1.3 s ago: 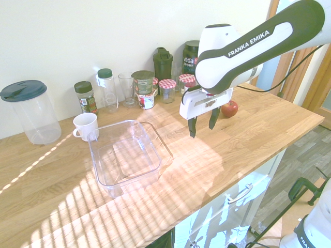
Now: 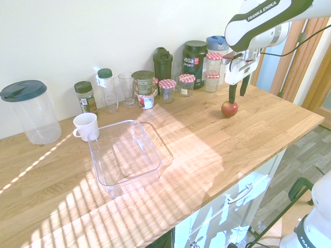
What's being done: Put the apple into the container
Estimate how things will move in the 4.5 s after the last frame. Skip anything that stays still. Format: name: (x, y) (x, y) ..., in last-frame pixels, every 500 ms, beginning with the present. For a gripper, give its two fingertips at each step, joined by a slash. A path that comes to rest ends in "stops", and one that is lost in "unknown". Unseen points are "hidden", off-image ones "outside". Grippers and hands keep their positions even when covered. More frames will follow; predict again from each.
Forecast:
red apple: (229, 109) (229, 109) (229, 109) (229, 109) (228, 109) (206, 90) (167, 103) (141, 130) (132, 147) (130, 154)
robot gripper: (231, 103)/(242, 95) (228, 109)/(239, 100) (225, 114)/(236, 105) (224, 117)/(234, 108) (224, 117)/(233, 109) (201, 99)/(213, 91) (161, 114)/(175, 104) (134, 142)/(151, 131) (124, 159)/(141, 147) (123, 165)/(140, 154)

